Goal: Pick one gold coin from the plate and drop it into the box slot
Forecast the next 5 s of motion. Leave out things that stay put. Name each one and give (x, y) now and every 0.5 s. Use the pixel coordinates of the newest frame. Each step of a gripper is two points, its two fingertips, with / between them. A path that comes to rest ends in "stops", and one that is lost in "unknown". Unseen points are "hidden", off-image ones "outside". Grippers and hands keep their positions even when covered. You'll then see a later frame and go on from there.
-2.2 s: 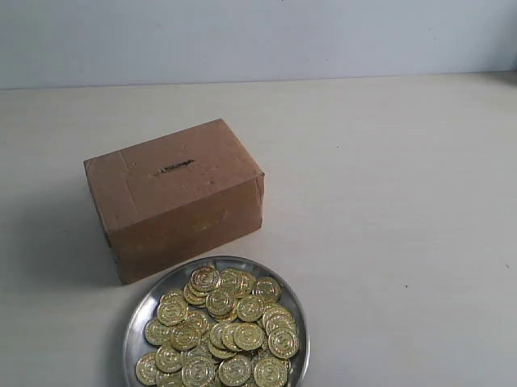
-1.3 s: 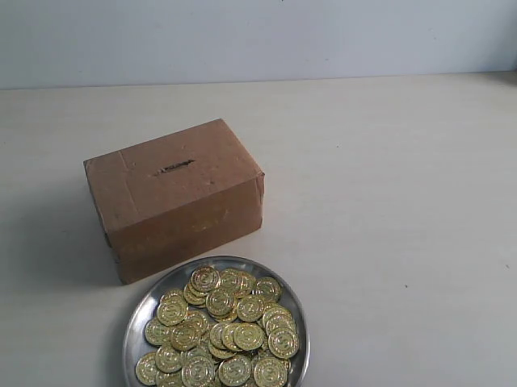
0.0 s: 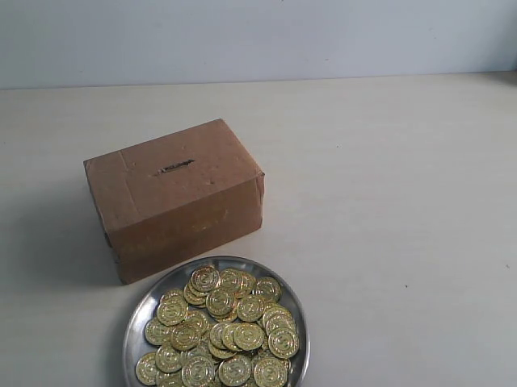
robot's right gripper: outside outside outside (495, 87)/(495, 87) (330, 126)/(330, 126) (240, 262)/(244, 252) (202, 340)/(215, 292) (209, 382)/(204, 325) outside/(203, 342) (218, 353)/(218, 303) (192, 331)/(217, 290)

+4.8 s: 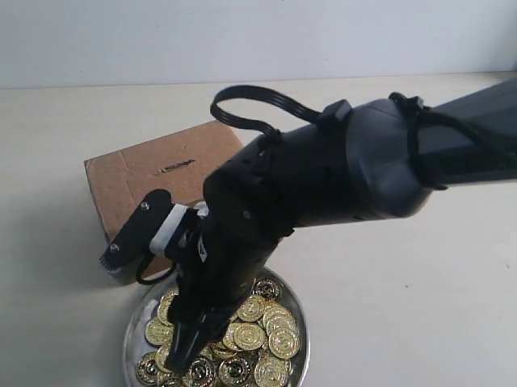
robot's right gripper: (190, 335)/(209, 291) (218, 329)/(241, 287) (199, 325)/(224, 288) (199, 311)/(226, 277) (202, 318)/(230, 284) (206, 314)/(228, 287) (203, 300)/(227, 273) (186, 329)/(207, 294) (173, 321)/(195, 278) (171, 328)/(194, 277) (174, 329)/(196, 278)

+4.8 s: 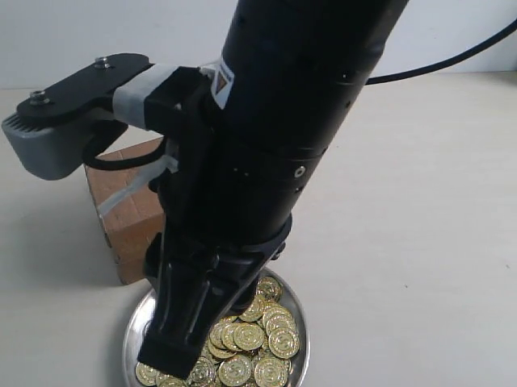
gold coin: hidden hidden hidden hidden hidden hidden hidden (183, 243) (174, 143) (166, 155) (173, 153)
robot's left gripper: outside (54, 209)/(54, 209) (134, 269)/(143, 245) (168, 270)/(181, 241) (171, 271)/(185, 242) (188, 261)/(195, 247) (191, 254)/(192, 252) (193, 244)/(194, 243) (179, 147)/(180, 147) (169, 156)/(169, 157) (179, 151)/(180, 152)
robot's right gripper: (174, 328)/(196, 277) (171, 313)/(193, 263) (192, 285)/(209, 238) (185, 292)/(201, 249) (168, 275)/(185, 233) (165, 276)/(183, 234) (166, 275)/(183, 233) (203, 246)/(231, 180) (289, 246)/(290, 245) (378, 355)/(378, 354) (386, 346)/(386, 345)

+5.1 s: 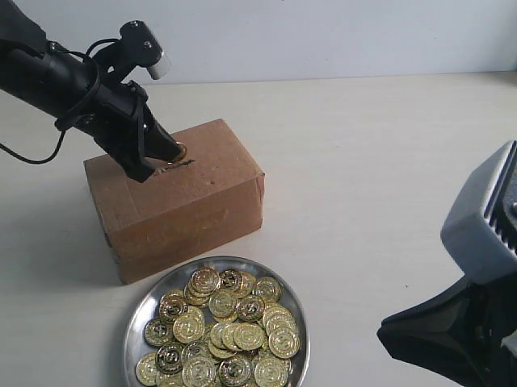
robot's left gripper: (179, 155)/(179, 156) (178, 168)/(178, 169) (171, 150)/(185, 179) (104, 29)/(105, 29) outside outside stops
robot's right gripper: (388, 343)/(388, 343) (388, 342)/(388, 341) (389, 339)/(389, 339) (330, 232)/(330, 232) (321, 206)/(322, 206) outside outside stops

